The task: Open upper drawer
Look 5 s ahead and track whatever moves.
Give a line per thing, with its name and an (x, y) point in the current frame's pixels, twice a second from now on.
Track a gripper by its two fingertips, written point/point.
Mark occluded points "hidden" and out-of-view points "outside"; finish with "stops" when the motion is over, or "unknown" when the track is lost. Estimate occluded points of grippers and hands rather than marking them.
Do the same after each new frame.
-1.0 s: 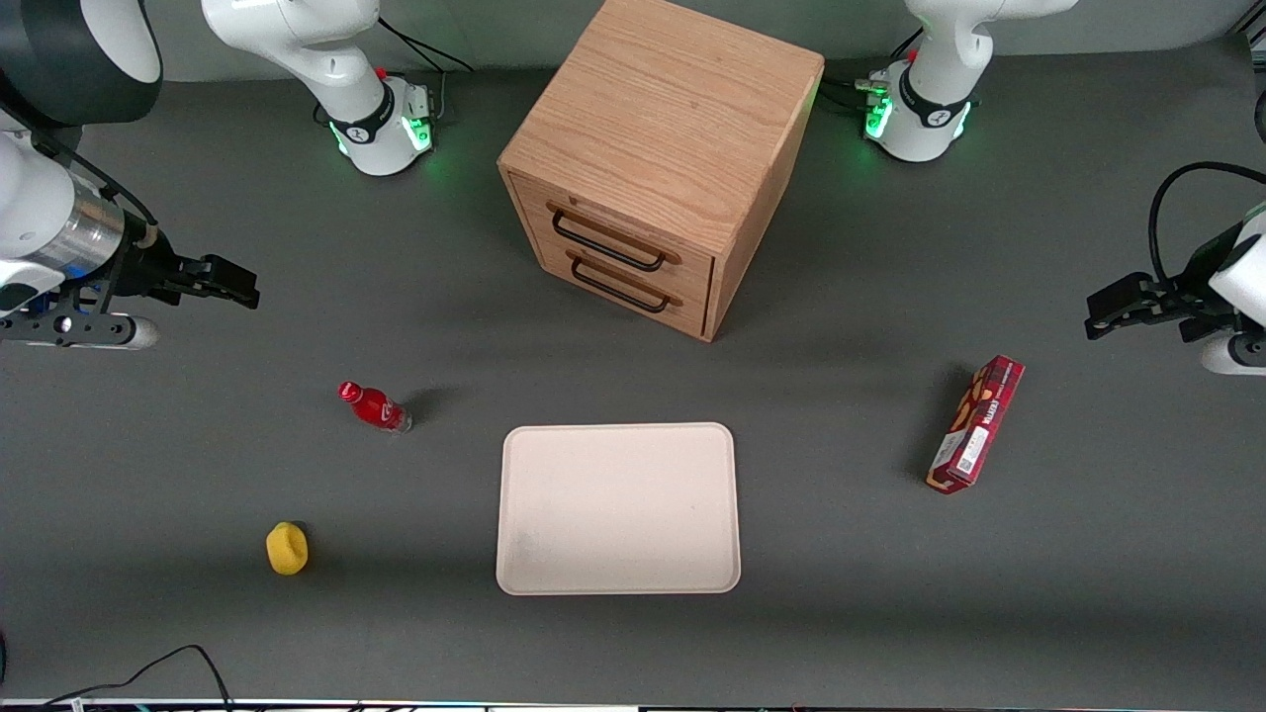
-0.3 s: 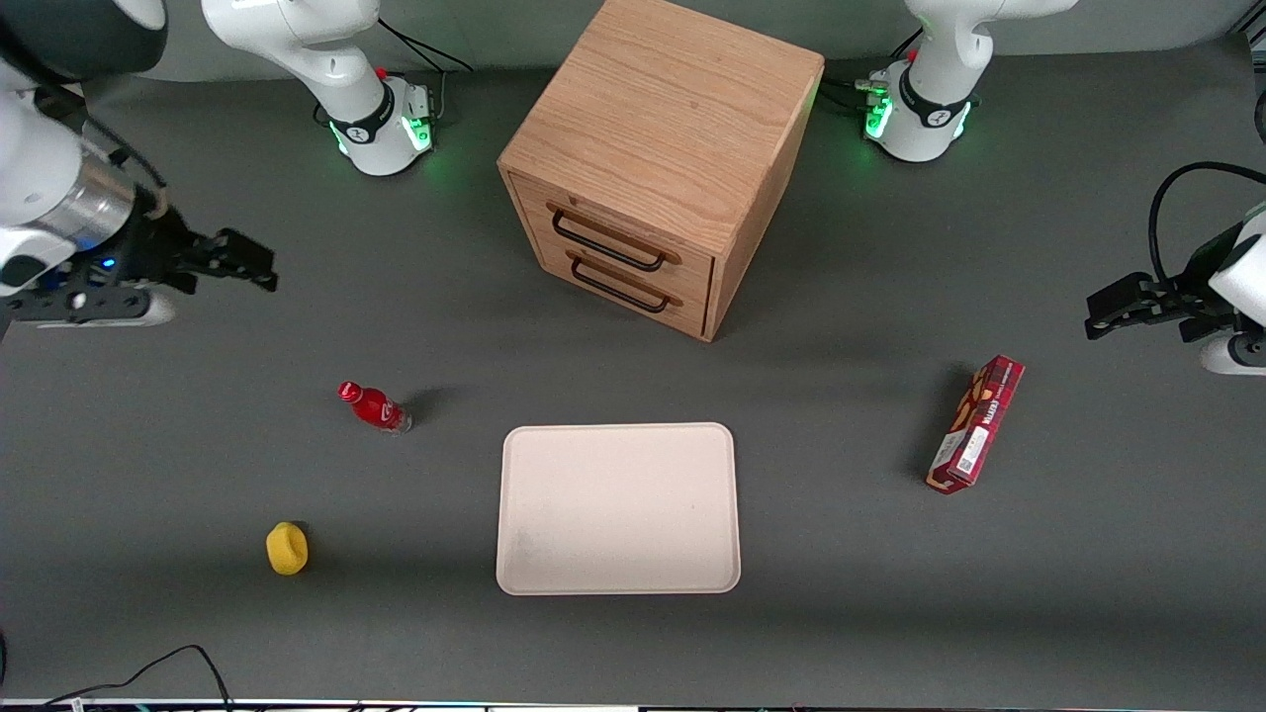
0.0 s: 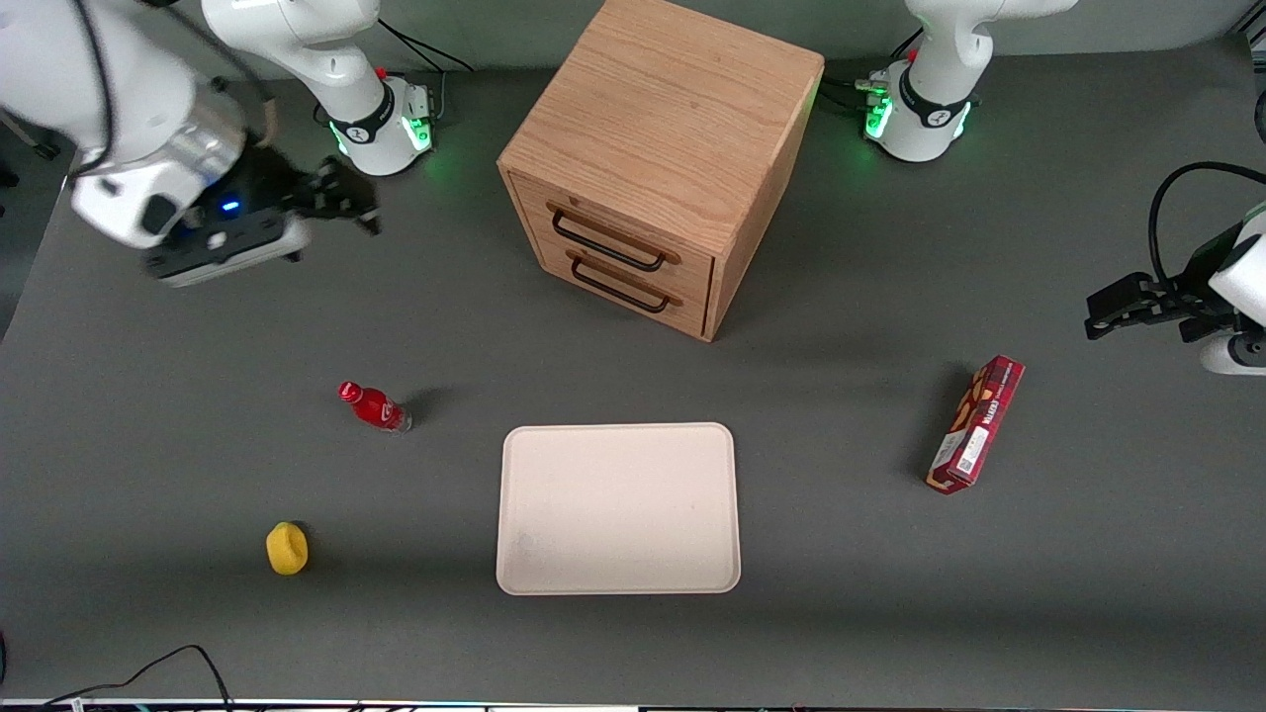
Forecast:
wooden upper drawer with black handle: (651, 166) (651, 166) (651, 166) (651, 166) (651, 166) (643, 182) (620, 224) (599, 263) (585, 289) (576, 304) (574, 309)
gripper: (301, 254)/(374, 230) (467, 279)/(511, 222) (570, 297)/(601, 240) (583, 302)/(613, 250) (593, 299)/(623, 249) (582, 330)/(612, 280) (549, 378)/(583, 330) (535, 411)/(567, 360) (499, 451)/(530, 396) (449, 468)/(491, 403) (246, 332)/(315, 280)

